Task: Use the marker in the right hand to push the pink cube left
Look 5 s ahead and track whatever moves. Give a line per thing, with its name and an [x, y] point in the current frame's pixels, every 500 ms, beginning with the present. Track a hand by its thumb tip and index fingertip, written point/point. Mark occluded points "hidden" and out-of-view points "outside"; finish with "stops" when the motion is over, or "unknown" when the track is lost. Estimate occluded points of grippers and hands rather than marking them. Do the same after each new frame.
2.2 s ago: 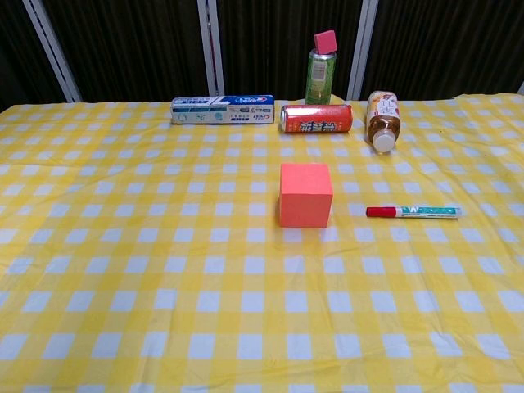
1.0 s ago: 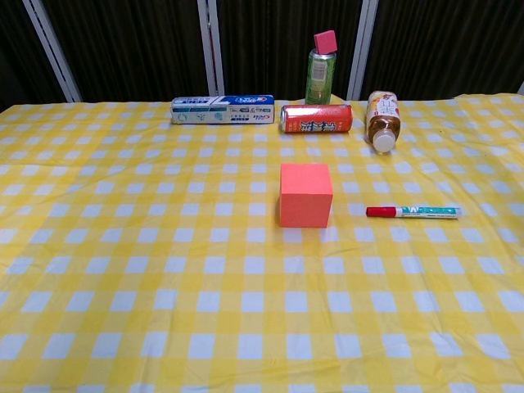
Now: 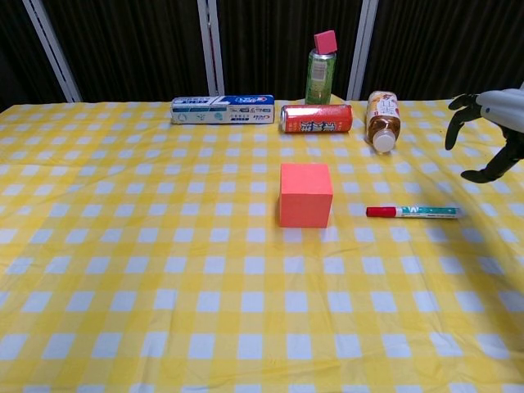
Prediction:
pink cube: [305, 195] [305, 195] [305, 195] [305, 195] [305, 195] [305, 195] [305, 195] [305, 195] [305, 195] [297, 195] [281, 193]
marker with red cap: [413, 212] [413, 212] [413, 212] [413, 212] [414, 213] [417, 210] [418, 190] [409, 198] [393, 205] [370, 204] [352, 203]
right robot hand: [462, 174]/[448, 148] [442, 201]/[433, 181] [429, 209]/[420, 189] [419, 216]/[411, 197] [416, 221]/[411, 203] [418, 218]/[419, 205] [419, 198]/[420, 184] [410, 206]/[410, 192] [395, 213]/[395, 200] [373, 212]/[373, 199] [355, 211]/[355, 198]

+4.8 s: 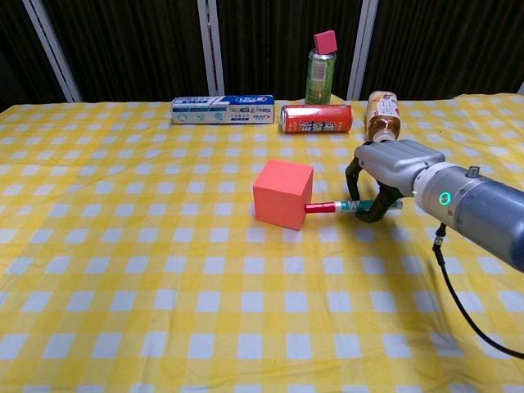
pink cube: [283, 194] [279, 192] [277, 192] [264, 192] [247, 191] [247, 191] [245, 191] [215, 192] [194, 195] [172, 199] [159, 201]
marker with red cap: [354, 206] [353, 200] [361, 196] [337, 195] [324, 194] [342, 192] [322, 191] [291, 189] [269, 193] [245, 200] [234, 203]
right robot hand: [356, 214]/[356, 201] [356, 207]/[356, 194] [363, 204]/[364, 191] [339, 203]/[340, 190] [325, 203]/[326, 189] [343, 200]/[344, 187] [323, 200]/[324, 186] [294, 197]/[295, 184] [273, 202]/[274, 188] [249, 208]/[250, 195] [238, 211]/[239, 197]

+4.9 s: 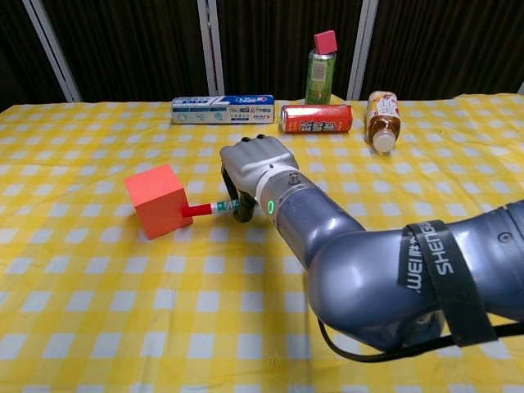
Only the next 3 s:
marker with red cap: [230, 205] [248, 191] [342, 168] [401, 179] [406, 189] [398, 186] [393, 183]
right robot hand: [234, 214]/[235, 201] [252, 199]/[253, 185] [343, 176]/[344, 162] [401, 188]/[403, 174] [416, 197]/[404, 165] [467, 174]/[443, 120] [505, 155]/[476, 88]

